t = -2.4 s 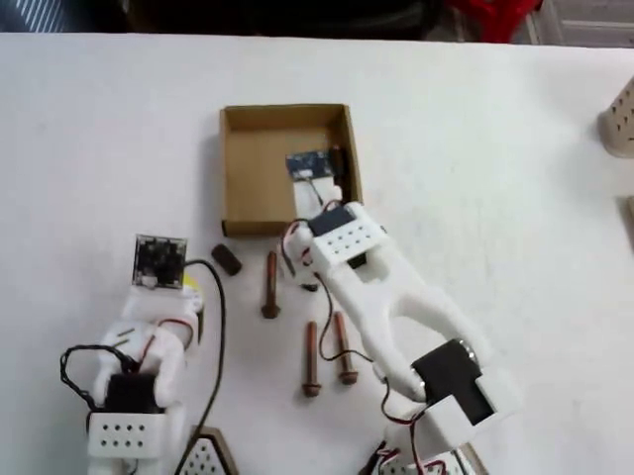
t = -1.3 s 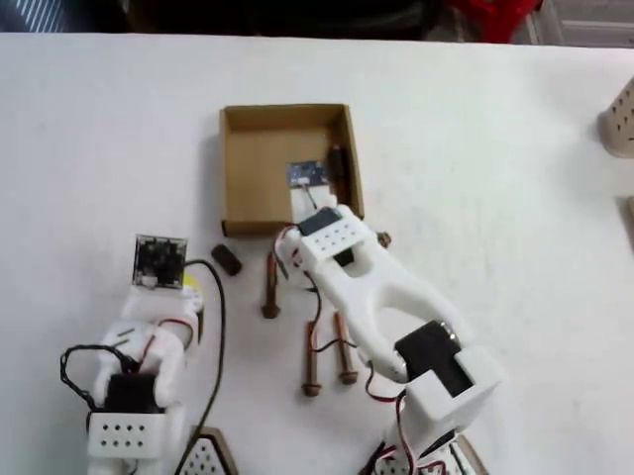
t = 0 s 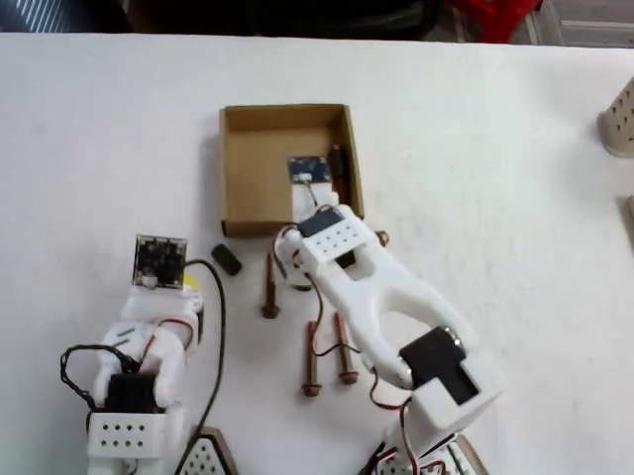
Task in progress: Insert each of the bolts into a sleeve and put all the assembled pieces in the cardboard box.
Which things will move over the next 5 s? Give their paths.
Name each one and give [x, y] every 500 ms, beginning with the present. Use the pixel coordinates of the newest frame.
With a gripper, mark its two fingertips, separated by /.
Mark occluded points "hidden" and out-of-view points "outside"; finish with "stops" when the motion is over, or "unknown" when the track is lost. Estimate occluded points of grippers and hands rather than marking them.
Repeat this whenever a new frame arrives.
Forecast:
copper-coloured bolt: [270, 285] [269, 285] [269, 285] [269, 285] [269, 285] [269, 285] [269, 285] [269, 285] [269, 285] hidden [302, 275]
left gripper: [176, 277]/[187, 277] [176, 277]/[187, 277] [176, 277]/[187, 277] [176, 277]/[187, 277] [176, 277]/[187, 277] [177, 276]/[188, 276] [192, 276]/[204, 280] [226, 279]/[241, 292] [261, 283]/[277, 305] [280, 275]/[296, 305] [295, 263]/[306, 295]
right gripper: [303, 277]/[320, 269] [303, 276]/[319, 269] [312, 275]/[329, 268] [338, 273]/[355, 266] [379, 272]/[397, 268] [400, 263]/[419, 263] [395, 254]/[414, 254] stops

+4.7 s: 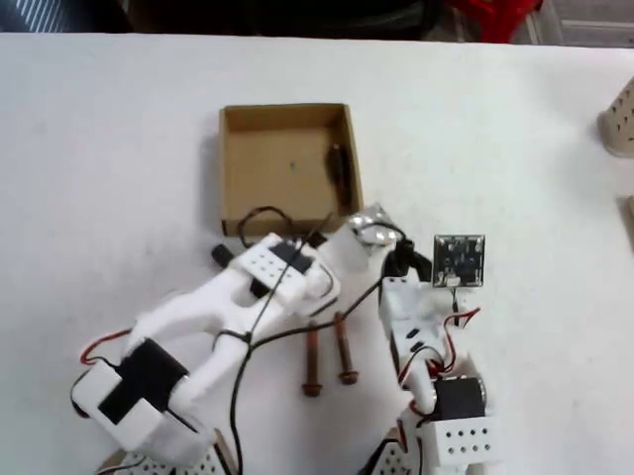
black sleeve: [404, 251] [402, 253] hidden hidden hidden hidden [408, 253] [410, 250] [403, 250] [350, 243] [313, 239]
left gripper: [287, 272]/[304, 305] [300, 257]/[308, 288] [303, 259]/[310, 290] [307, 262]/[312, 293] [309, 264]/[314, 294] [311, 266]/[316, 288] [312, 269]/[317, 283] [301, 248]/[309, 258] [283, 225]/[293, 233] [212, 216]/[225, 218] [197, 214]/[211, 216]
right gripper: [394, 253]/[414, 253] [392, 255]/[411, 255] [392, 255]/[411, 255] [392, 255]/[411, 255] [393, 255]/[412, 255] [396, 254]/[415, 254] [399, 253]/[418, 253] [400, 253]/[419, 253] [393, 253]/[413, 253] [341, 248]/[360, 243] [304, 244]/[323, 237]

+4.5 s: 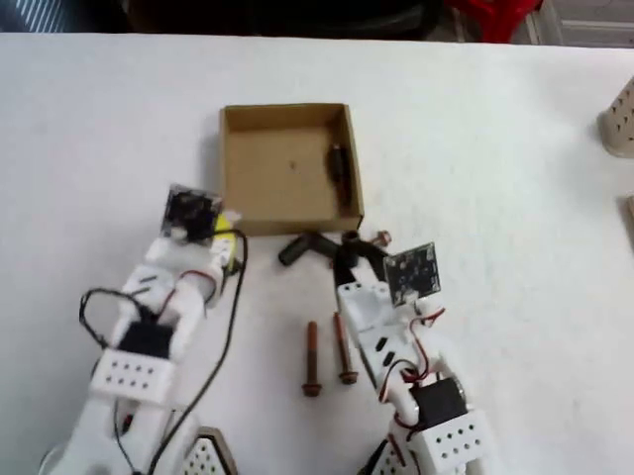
black sleeve: [350, 243] [313, 239] [284, 236] [285, 238] [287, 241] [288, 242] [288, 242] hidden hidden hidden hidden
copper-coloured bolt: hidden hidden [196, 213] [216, 201] [235, 190] [255, 182] [279, 191] [285, 189] [287, 188] [290, 185] [296, 181]
left gripper: [212, 216]/[225, 218] [197, 214]/[211, 216] [189, 211]/[203, 213] [208, 201]/[223, 203] [227, 192]/[243, 193] [247, 186]/[264, 187] [270, 194]/[287, 197] [278, 192]/[294, 195] [279, 190]/[295, 193] [282, 187]/[298, 190] [287, 182]/[303, 186]
right gripper: [341, 248]/[360, 243] [304, 244]/[323, 237] [275, 241]/[295, 232] [276, 243]/[296, 234] stops

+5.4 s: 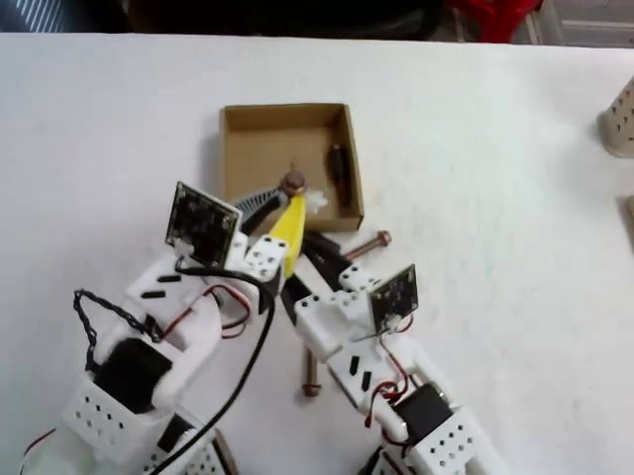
black sleeve: hidden hidden [290, 242] [294, 243] [296, 243] [302, 241] [336, 234] [345, 216] [336, 190] hidden hidden
copper-coloured bolt: [293, 191] [293, 202] [292, 220] [295, 232] [297, 238] [304, 238] [339, 234] [347, 216] [337, 188] [331, 180] [325, 178]
left gripper: [284, 192]/[300, 196] [284, 203]/[305, 210] [283, 221]/[325, 239] [265, 225]/[318, 247] [225, 220]/[287, 241] [174, 196]/[196, 197] [165, 243]/[180, 244] [164, 268]/[176, 268] [169, 277]/[180, 278] stops
right gripper: [279, 246]/[299, 237] [280, 247]/[299, 238] [280, 247]/[301, 238] [284, 247]/[304, 237] [286, 247]/[306, 237] [293, 244]/[313, 237] [326, 237]/[346, 231] [335, 218]/[355, 213] [327, 192]/[346, 187] [321, 181]/[340, 176] [316, 173]/[334, 168]

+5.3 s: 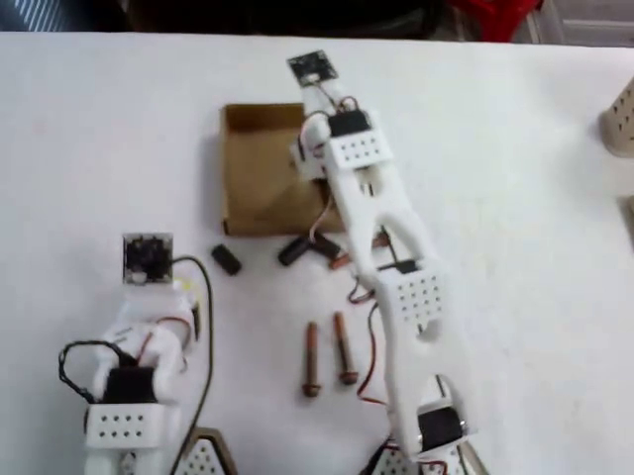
copper-coloured bolt: [344, 348] [344, 348] [344, 348] [344, 348] [344, 348] [345, 348] [355, 346] [383, 335] [385, 334] [392, 332] [403, 324]
right gripper: [313, 168]/[331, 163] [312, 163]/[339, 156] [334, 162]/[361, 155] [333, 231]/[359, 221] [332, 300]/[358, 287] [335, 345]/[358, 331] [348, 349]/[366, 337] [377, 336]/[389, 330] [381, 338]/[393, 332] [391, 338]/[403, 332] [412, 323]/[424, 321]

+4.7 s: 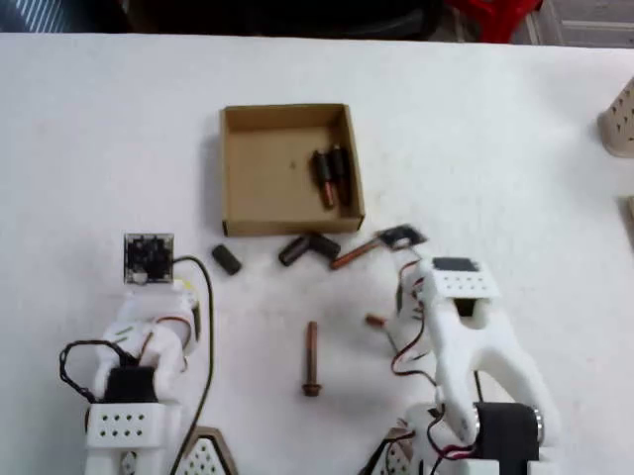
copper-coloured bolt: [401, 330] [404, 320] [406, 315] [405, 307] [393, 282] [387, 281] stops
copper-coloured bolt: [311, 359] [311, 359] [311, 359] [311, 359] [311, 359] [311, 359] [313, 359] [323, 359] [330, 360] hidden hidden
right gripper: [405, 334]/[417, 331] [416, 315]/[428, 314] [421, 308]/[434, 308] [417, 299]/[431, 298] [394, 268]/[412, 267] [358, 294]/[383, 285] [304, 350]/[326, 333] [313, 354]/[327, 345] [333, 343]/[345, 336] [390, 308]/[401, 303] [392, 320]/[396, 309]

